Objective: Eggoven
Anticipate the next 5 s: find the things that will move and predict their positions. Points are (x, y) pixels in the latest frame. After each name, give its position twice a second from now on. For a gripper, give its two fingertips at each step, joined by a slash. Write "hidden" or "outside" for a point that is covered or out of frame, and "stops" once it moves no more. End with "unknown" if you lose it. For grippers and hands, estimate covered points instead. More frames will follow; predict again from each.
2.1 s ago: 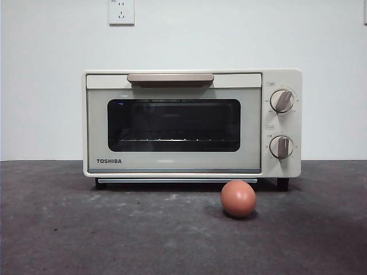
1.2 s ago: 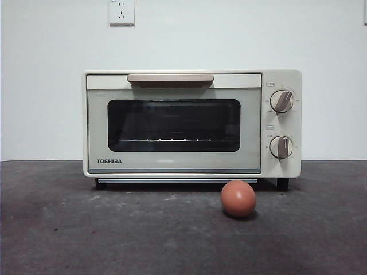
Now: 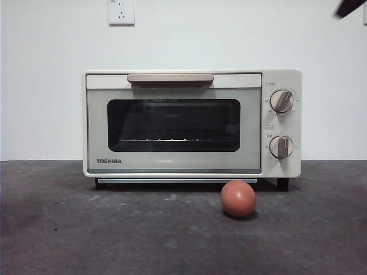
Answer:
brown egg: (239, 199) (239, 199) (239, 199) (241, 199) (253, 147) (288, 48) (329, 2) (333, 2) (330, 1) (287, 28) (237, 78)
toaster oven door with window: (174, 123) (174, 123) (174, 123) (174, 123) (174, 123) (174, 123) (174, 123) (173, 124) (169, 149) (166, 185) (166, 187)
left gripper: outside outside outside outside outside (70, 33)/(72, 29) (139, 60)/(141, 57) (161, 81)/(163, 79) (186, 108)/(190, 105) (153, 63)/(158, 60) (74, 18)/(78, 14)
right gripper: (304, 0)/(337, 16) (232, 142)/(275, 155) (216, 196)/(258, 198) (221, 210)/(257, 207) (230, 157)/(269, 156) (260, 53)/(299, 62) (296, 2)/(329, 23) (300, 2)/(333, 22) (300, 1)/(331, 20) (260, 32)/(291, 46) (214, 83)/(245, 91)

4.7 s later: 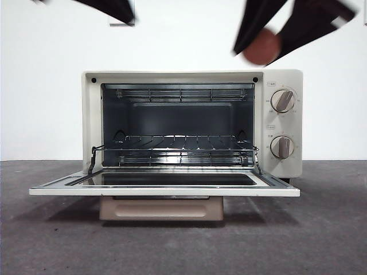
brown egg: (261, 46) (221, 97) (206, 127) (206, 133) (206, 134) (206, 134) (206, 134) (206, 134) (206, 134) (207, 131) hidden
toaster oven door with window: (166, 187) (166, 187) (166, 187) (166, 187) (166, 187) (166, 187) (166, 187) (166, 187) (166, 187) (168, 177) (171, 140)
left gripper: (130, 25)/(134, 21) (39, 13)/(43, 10) (3, 8)/(8, 4) (2, 8)/(7, 4) (2, 8)/(6, 4) (13, 10)/(18, 5) (28, 89)/(33, 84) (44, 169)/(48, 165) (58, 201)/(62, 197) (68, 200)/(72, 196) (82, 165)/(85, 162)
right gripper: (235, 53)/(267, 64) (200, 102)/(231, 108) (188, 132)/(217, 134) (188, 140)/(217, 143) (185, 139)/(217, 143) (187, 90)/(220, 99) outside outside outside outside outside

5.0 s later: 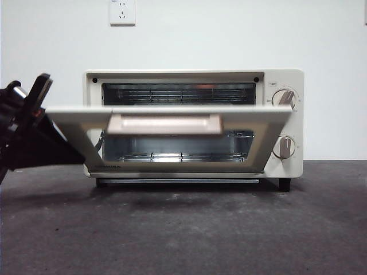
toaster oven door with window: (171, 138) (175, 123) stops
left gripper: (83, 163)/(85, 160) (94, 115)/(96, 112) (94, 81)/(96, 78) (74, 39)/(76, 35) outside outside outside outside outside outside outside

